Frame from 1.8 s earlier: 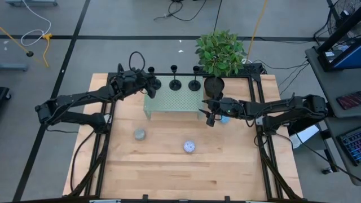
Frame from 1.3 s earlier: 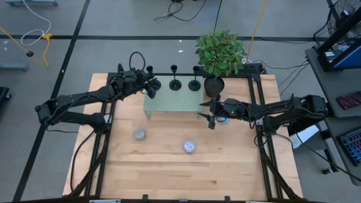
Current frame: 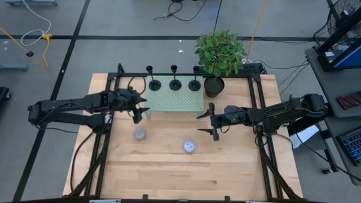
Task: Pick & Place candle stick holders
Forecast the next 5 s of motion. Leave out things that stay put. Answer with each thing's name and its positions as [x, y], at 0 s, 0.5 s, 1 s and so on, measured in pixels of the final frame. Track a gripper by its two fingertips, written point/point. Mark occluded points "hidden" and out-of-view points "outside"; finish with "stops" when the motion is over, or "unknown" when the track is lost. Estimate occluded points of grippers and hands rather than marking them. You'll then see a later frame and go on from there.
gray candle: [140, 134] [140, 134] [140, 134] [141, 135] [144, 136] [147, 136] [157, 130] [165, 121] [166, 106] [162, 101] [161, 100]
robot's left gripper: [146, 100]/[149, 108] [140, 109]/[141, 117] [139, 123]/[140, 132] [138, 128]/[141, 139] [141, 130]/[143, 139] [147, 132]/[150, 142] [158, 128]/[160, 138] [166, 115]/[168, 127] [167, 99]/[170, 110] [160, 95]/[165, 105] [158, 95]/[163, 106]

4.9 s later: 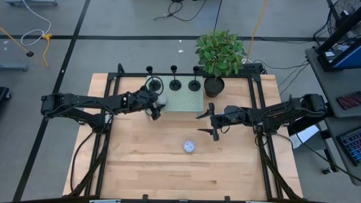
robot's left gripper: [159, 95]/[164, 105] [155, 94]/[160, 105] [151, 92]/[155, 102] stops
robot's right gripper: [197, 129]/[196, 119] [197, 130]/[196, 119] [196, 136]/[193, 125] [193, 149]/[189, 138] [189, 150]/[186, 140] [188, 152]/[185, 142] [187, 153]/[184, 143] [187, 154]/[184, 144] [190, 161]/[184, 150] [189, 160]/[184, 148] [189, 157]/[184, 144]

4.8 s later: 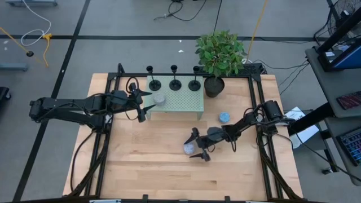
lavender candle: [189, 148] [188, 148] [188, 148] [188, 146] [187, 143] [187, 140] [186, 126] [186, 105] [182, 99] [178, 99] [178, 99]
robot's right gripper: [189, 158]/[184, 145] [189, 156]/[185, 144] [188, 156]/[184, 143] [186, 157]/[181, 145] [185, 156]/[181, 145] [184, 154]/[180, 144] [183, 122]/[185, 110] [182, 100]/[186, 90] [174, 101]/[179, 92] [171, 103]/[175, 93] [170, 100]/[175, 88]

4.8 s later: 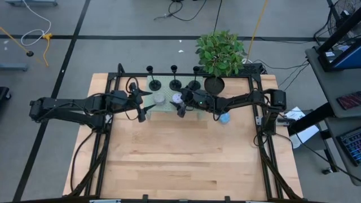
blue candle: [224, 118] [224, 118] [224, 118] [224, 118] [224, 118] [224, 118] [224, 118] [225, 117] [225, 116] [222, 113] [213, 106]
robot's right gripper: [170, 101]/[175, 90] [175, 104]/[180, 91] [201, 117]/[204, 105] [217, 119]/[220, 107] [219, 119]/[223, 107] [219, 118]/[224, 109] [220, 119]/[225, 110] [219, 119]/[224, 110] [218, 118]/[224, 110] [217, 117]/[223, 110] [216, 103]/[222, 97]

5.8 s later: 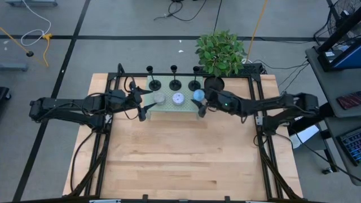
robot's left gripper: [153, 92]/[156, 102] [153, 91]/[156, 102] [153, 92]/[156, 102] [153, 91]/[156, 102] [144, 89]/[145, 91] [129, 90]/[129, 90] [131, 98]/[131, 98] [135, 101]/[136, 101] [139, 103]/[139, 103] stops
robot's right gripper: [192, 98]/[197, 89] [188, 100]/[193, 91] [187, 99]/[193, 89] [192, 92]/[198, 82] [201, 93]/[204, 86] [210, 95]/[211, 95] [220, 100]/[220, 100] [226, 104]/[226, 104] [226, 107]/[226, 107] [225, 111]/[225, 111] [224, 113]/[224, 113]

